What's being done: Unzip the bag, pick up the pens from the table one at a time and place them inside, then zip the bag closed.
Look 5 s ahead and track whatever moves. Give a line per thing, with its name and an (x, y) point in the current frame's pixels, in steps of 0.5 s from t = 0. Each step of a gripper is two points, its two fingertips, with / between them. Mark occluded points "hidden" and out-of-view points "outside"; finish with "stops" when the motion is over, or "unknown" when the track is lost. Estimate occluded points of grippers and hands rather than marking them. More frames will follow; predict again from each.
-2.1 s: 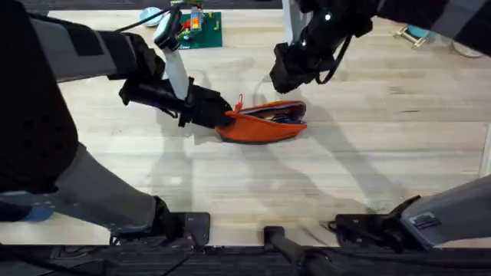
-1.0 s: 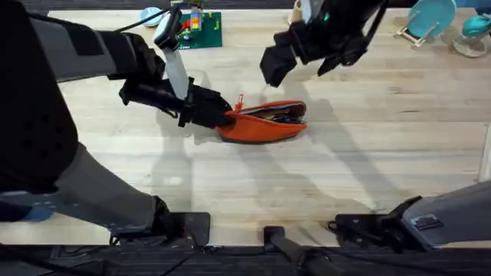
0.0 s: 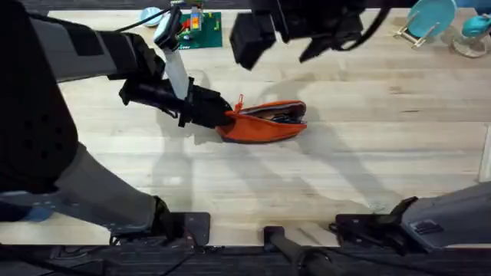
robot's right gripper: (251, 63)/(299, 57) (228, 75)/(271, 66) (224, 90)/(263, 80) (223, 98)/(259, 89) (224, 105)/(258, 97) (236, 103)/(246, 101) (240, 103)/(240, 103) (242, 100)/(242, 100) (241, 94)/(241, 94) (242, 94)/(242, 94) (246, 96)/(247, 95)

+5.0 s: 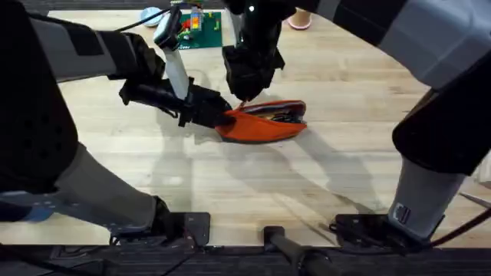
robot's right gripper: (246, 96)/(247, 95) (248, 95)/(249, 95) (282, 99)/(282, 99) (309, 104)/(309, 104) (323, 109)/(323, 109) (327, 115)/(327, 115) (338, 122)/(338, 122) (361, 127)/(362, 127) (372, 119)/(372, 119) (389, 114)/(389, 114) (370, 103)/(403, 102)

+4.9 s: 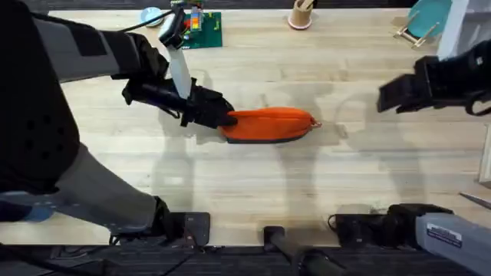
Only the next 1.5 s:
robot's left gripper: (236, 116)/(236, 116) (236, 116)/(236, 116) (232, 107)/(235, 130) (225, 96)/(232, 114)
robot's right gripper: (382, 107)/(397, 107) (360, 90)/(403, 84) stops

